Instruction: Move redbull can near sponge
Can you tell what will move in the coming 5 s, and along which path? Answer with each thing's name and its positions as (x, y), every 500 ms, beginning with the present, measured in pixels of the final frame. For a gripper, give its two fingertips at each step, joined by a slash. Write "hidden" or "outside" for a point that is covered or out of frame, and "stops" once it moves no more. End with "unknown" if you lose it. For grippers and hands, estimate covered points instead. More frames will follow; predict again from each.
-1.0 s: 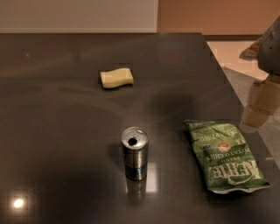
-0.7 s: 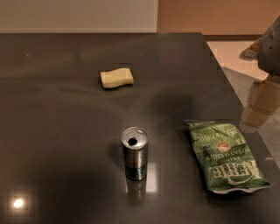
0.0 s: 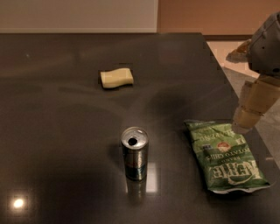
Red Bull can: (135, 154) (135, 154) (135, 154) (135, 154) (135, 154) (135, 153) (136, 152) (134, 128) (131, 101) (126, 85) (125, 78)
robot gripper: (227, 59)/(238, 132) (203, 66)/(219, 140) (178, 78)/(198, 155) (153, 94)/(176, 175) (127, 109)/(154, 194) (121, 123)/(138, 183) (122, 131)/(128, 162) (123, 106)/(125, 133) (123, 79)/(122, 100) (118, 65)/(117, 83) (119, 57)/(115, 73)

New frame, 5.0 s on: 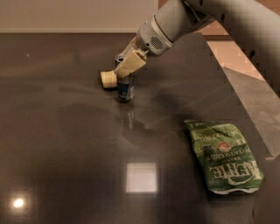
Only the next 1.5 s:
robot gripper: (119, 57)/(115, 73) (119, 57)/(115, 72) (121, 56)/(117, 72) (124, 52)/(116, 79)

